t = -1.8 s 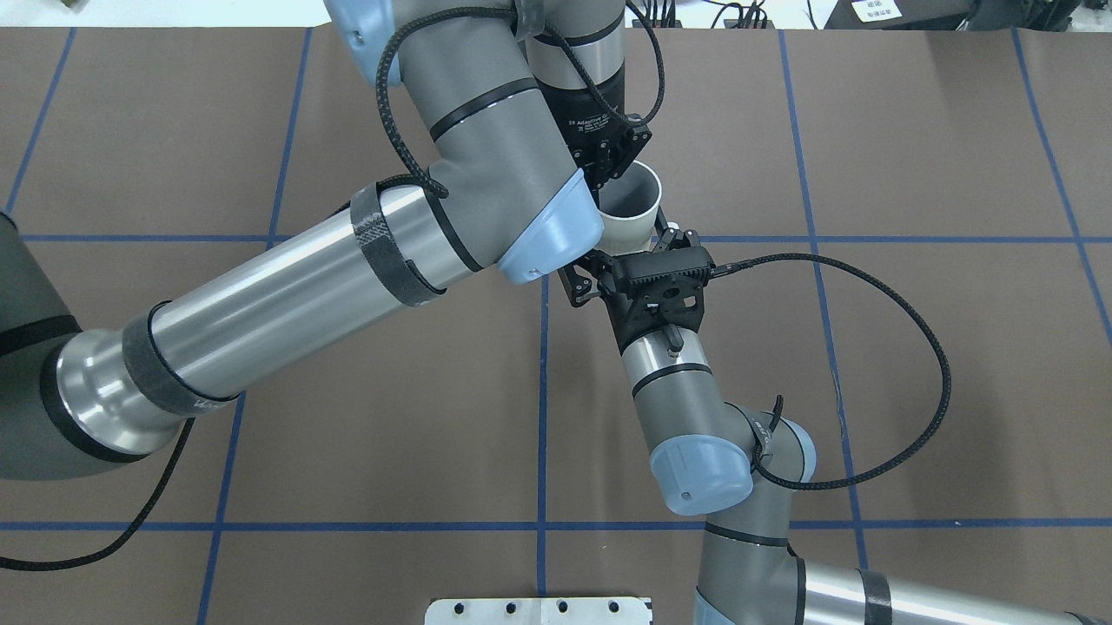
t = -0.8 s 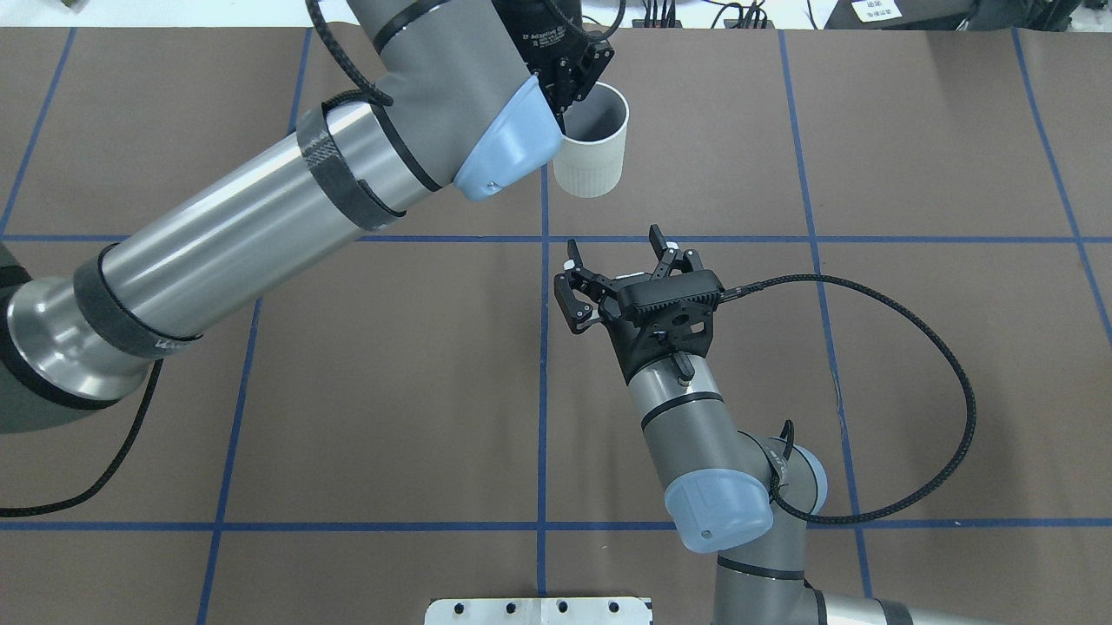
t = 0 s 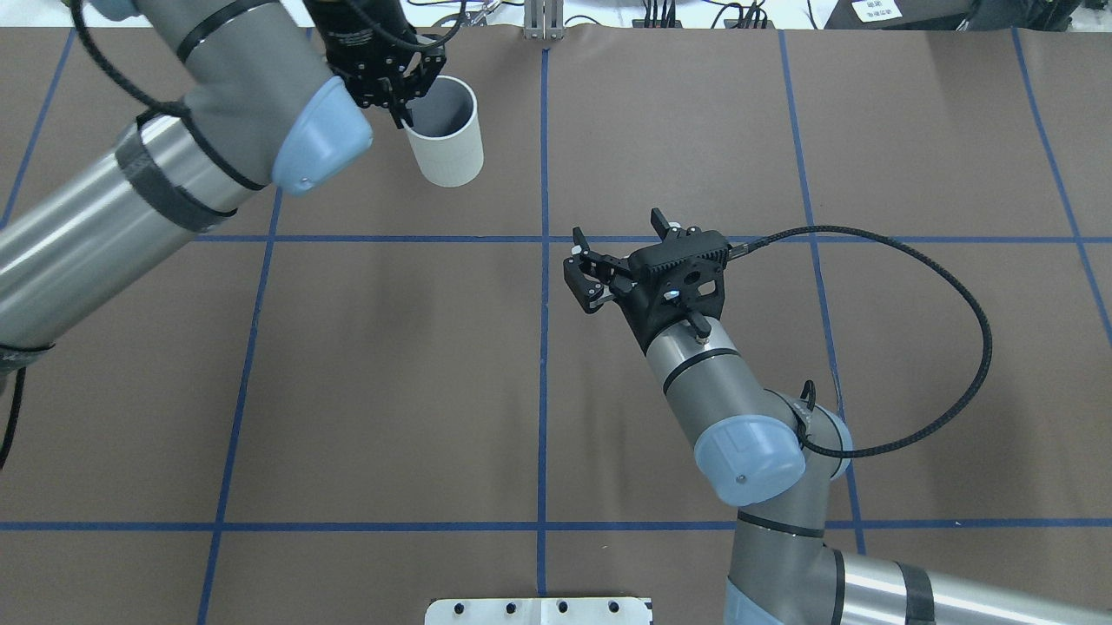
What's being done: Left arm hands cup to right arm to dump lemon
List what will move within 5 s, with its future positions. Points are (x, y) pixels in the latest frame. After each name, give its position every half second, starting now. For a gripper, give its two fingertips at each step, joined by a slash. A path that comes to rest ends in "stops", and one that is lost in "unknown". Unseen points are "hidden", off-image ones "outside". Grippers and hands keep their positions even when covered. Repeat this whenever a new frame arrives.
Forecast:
white mug: (445, 132) (325, 173) (216, 224) (133, 278) (101, 305) (87, 317) (91, 325) stops
robot's left gripper: (408, 121)/(411, 121) (282, 164)/(285, 163) (171, 213)/(174, 214) (86, 270)/(89, 271) (55, 297)/(58, 298) (45, 308)/(48, 309) (47, 314)/(50, 315) (38, 311)/(67, 315) outside/(30, 268) outside outside
robot's right gripper: (577, 234)/(649, 216) (631, 196)/(696, 177) (697, 159)/(758, 141) (798, 156)/(852, 145) (943, 170)/(1000, 155) (1013, 227)/(1072, 206) (1024, 238)/(1083, 216) (1022, 239)/(1081, 218) (1038, 239)/(1100, 219) (1098, 246)/outside outside

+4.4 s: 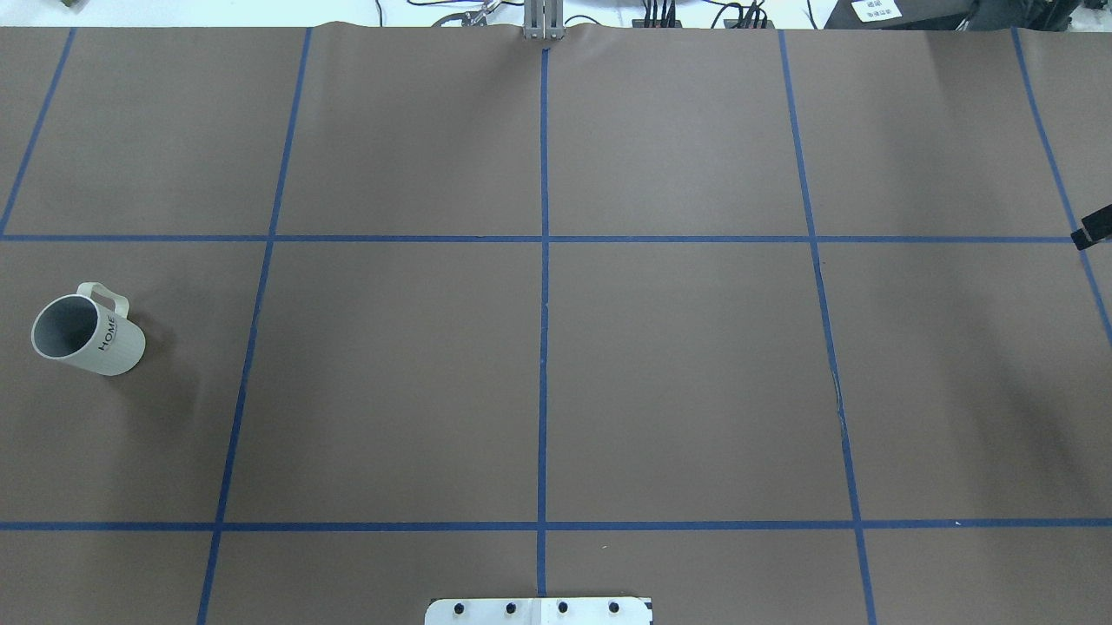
robot's right gripper: (1075, 243)/outside outside outside outside outside outside outside outside stops

